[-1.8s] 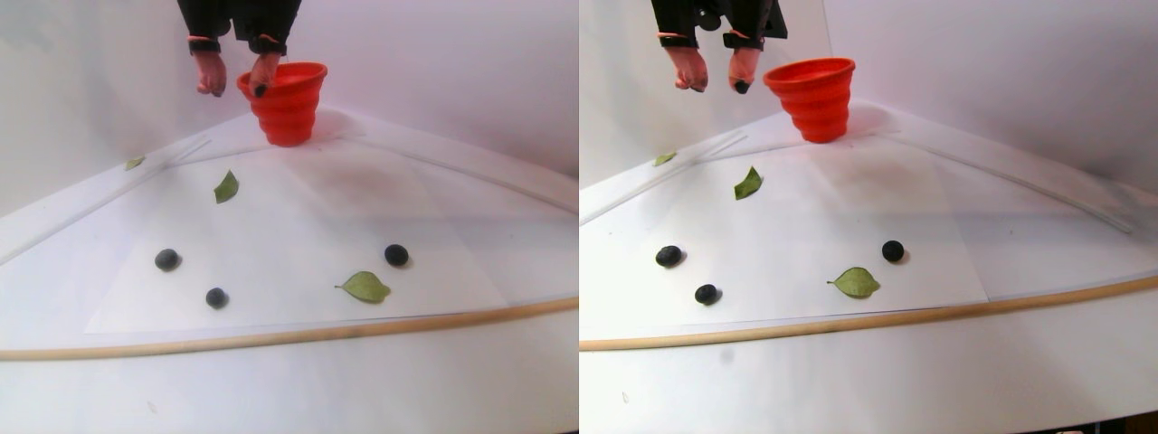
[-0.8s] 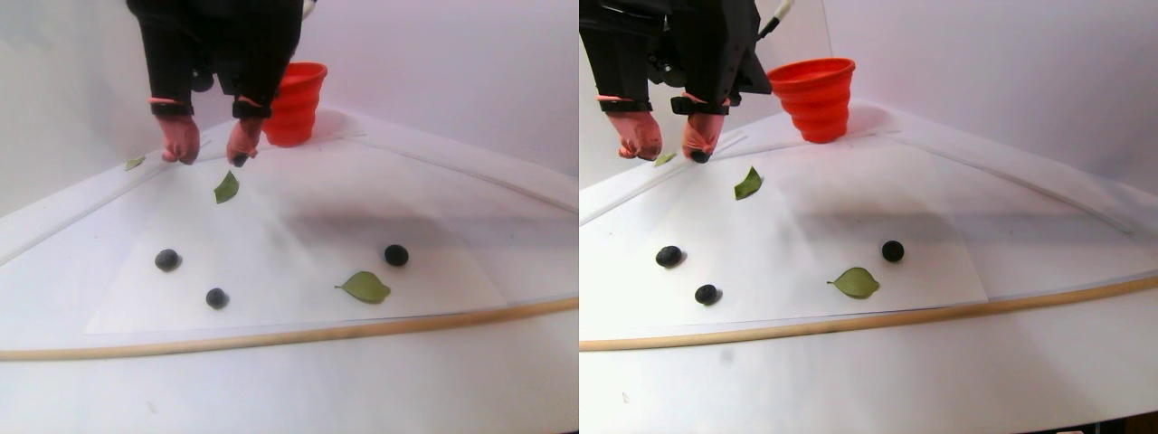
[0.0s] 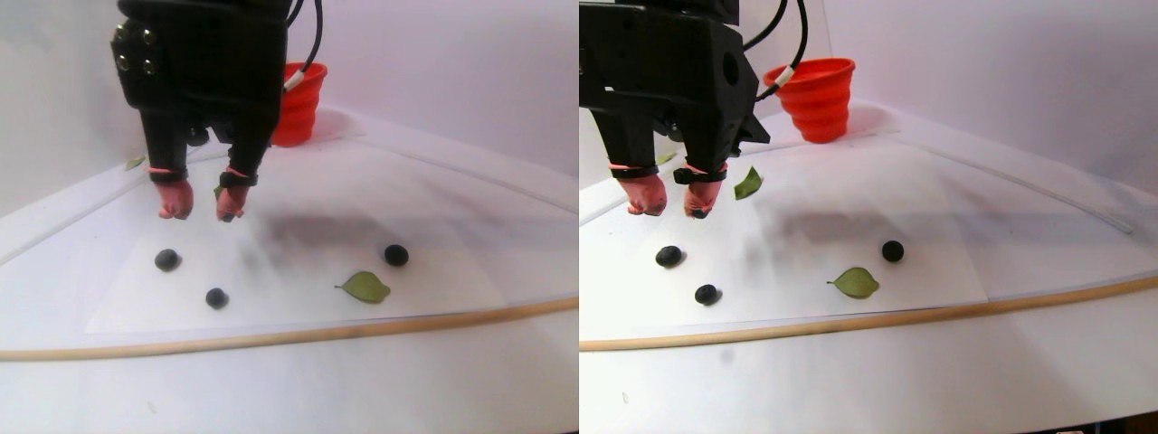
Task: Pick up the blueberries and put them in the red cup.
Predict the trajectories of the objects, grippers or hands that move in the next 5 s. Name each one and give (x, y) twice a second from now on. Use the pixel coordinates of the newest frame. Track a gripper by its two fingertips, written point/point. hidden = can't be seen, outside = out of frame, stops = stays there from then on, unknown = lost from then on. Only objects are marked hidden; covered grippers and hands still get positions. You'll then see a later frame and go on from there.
dark blueberry: (215, 297) (215, 297) (215, 297) (215, 297) (215, 297) (215, 297) (215, 297) (215, 297) (215, 299) (221, 297) (234, 283)
black gripper with pink fingertips: (179, 217)/(226, 219) (177, 251)/(224, 253) (175, 285)/(222, 287) (178, 300)/(225, 301) (184, 302)/(233, 303) (189, 302)/(237, 302) (189, 299)/(236, 300) (188, 303)/(235, 303) (194, 305)/(233, 304) (204, 303)/(237, 301) (217, 288)/(250, 286)

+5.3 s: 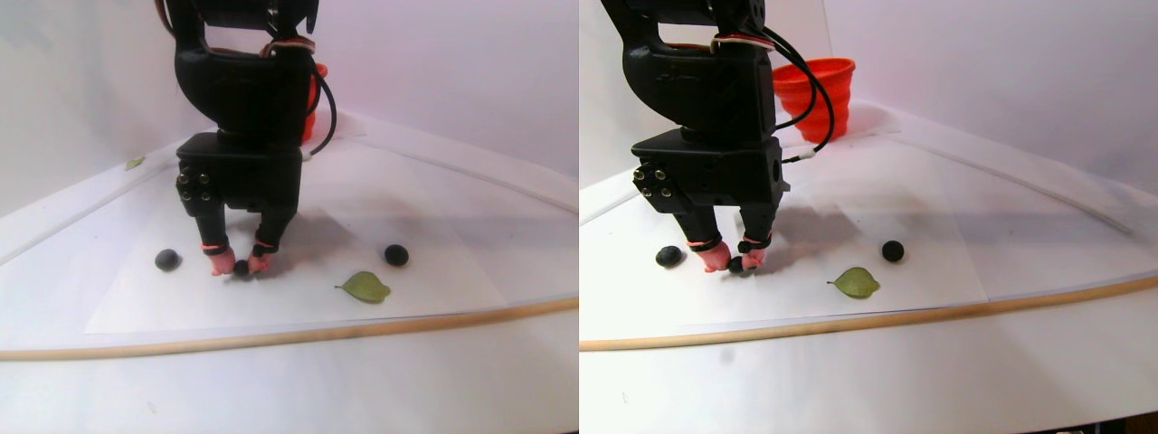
dark blueberry: (241, 268) (250, 236) (260, 204) (269, 179) (278, 154) (289, 131) (296, 113) (298, 102) (300, 90) (302, 80) (302, 76)
black gripper with pink fingertips: (226, 271)/(255, 271) (237, 240)/(265, 239) (247, 208)/(275, 206) (256, 183)/(283, 181) (265, 157)/(292, 155) (277, 134)/(302, 132) (283, 117)/(308, 115) (286, 105)/(310, 104) (289, 94)/(311, 92) (291, 83)/(313, 81) (291, 80)/(313, 78)

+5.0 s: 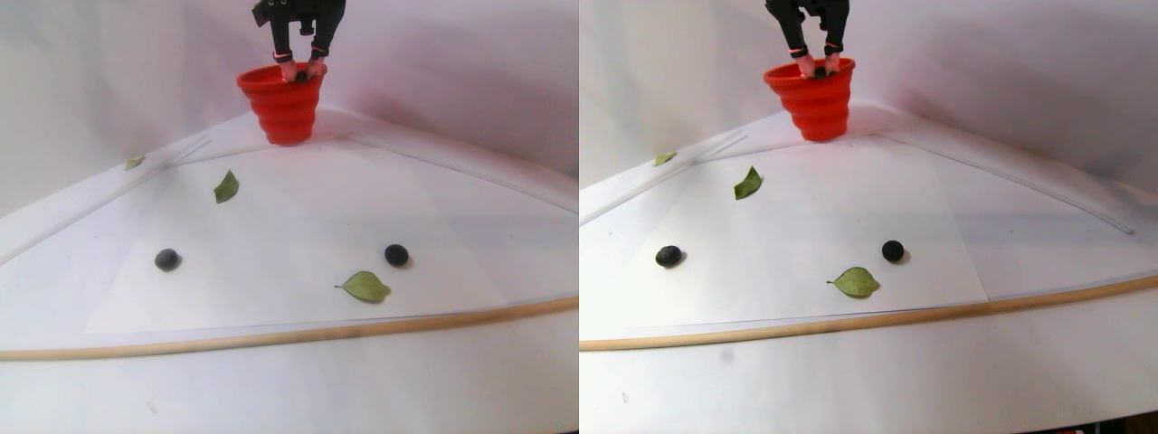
black gripper with pink fingertips: (291, 80)/(313, 78) (291, 66)/(311, 63) (290, 55)/(310, 51) (284, 51)/(308, 49) (282, 61)/(308, 58) (266, 59)/(296, 58) (238, 69)/(272, 70) (207, 82)/(246, 86) (185, 98)/(226, 102) (168, 132)/(212, 137) (150, 161)/(195, 166)

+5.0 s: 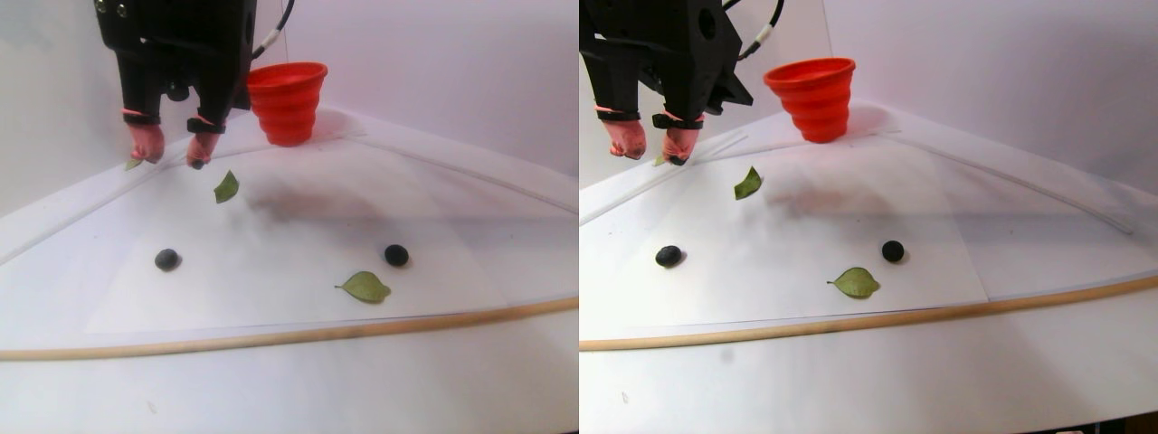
dark blueberry: (166, 260) (166, 260) (166, 260) (166, 260) (166, 260) (166, 260) (166, 260) (166, 260) (166, 260) (174, 252) (183, 242)
black gripper with pink fingertips: (150, 161)/(195, 166) (145, 195)/(194, 199) (144, 203)/(191, 209) (142, 213)/(188, 220) (140, 230)/(185, 236) (138, 246)/(183, 252) (140, 254)/(186, 259) (143, 261)/(188, 266) (144, 264)/(188, 268) (153, 256)/(194, 259) (163, 246)/(201, 248)

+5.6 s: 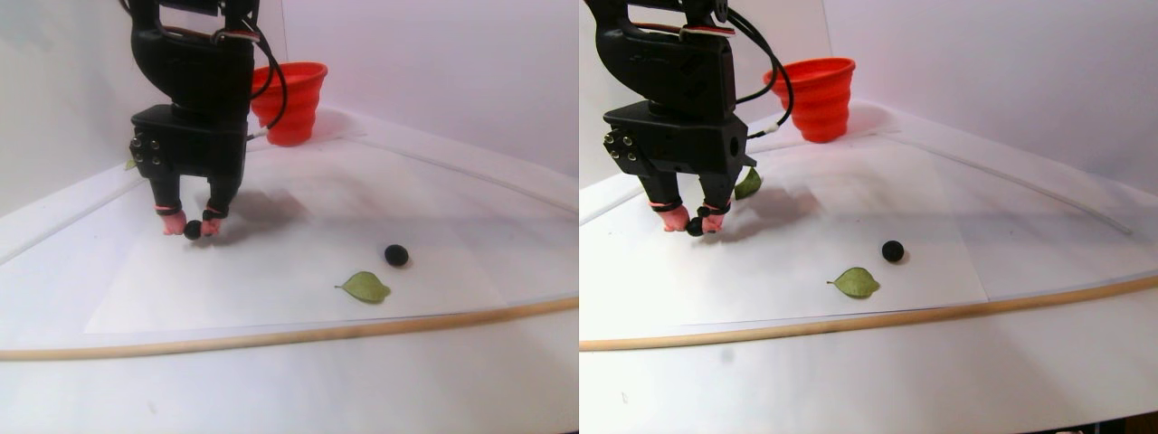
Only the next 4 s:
dark blueberry: (194, 230) (209, 212) (224, 195) (241, 161) (263, 135) (285, 111) (298, 88) (302, 74) (306, 60)
black gripper with pink fingertips: (176, 233)/(210, 235) (191, 215)/(225, 216) (206, 197)/(241, 197) (226, 165)/(257, 165) (248, 138)/(278, 136) (271, 114)/(299, 112) (285, 91)/(310, 89) (290, 77)/(313, 74) (295, 63)/(317, 60)

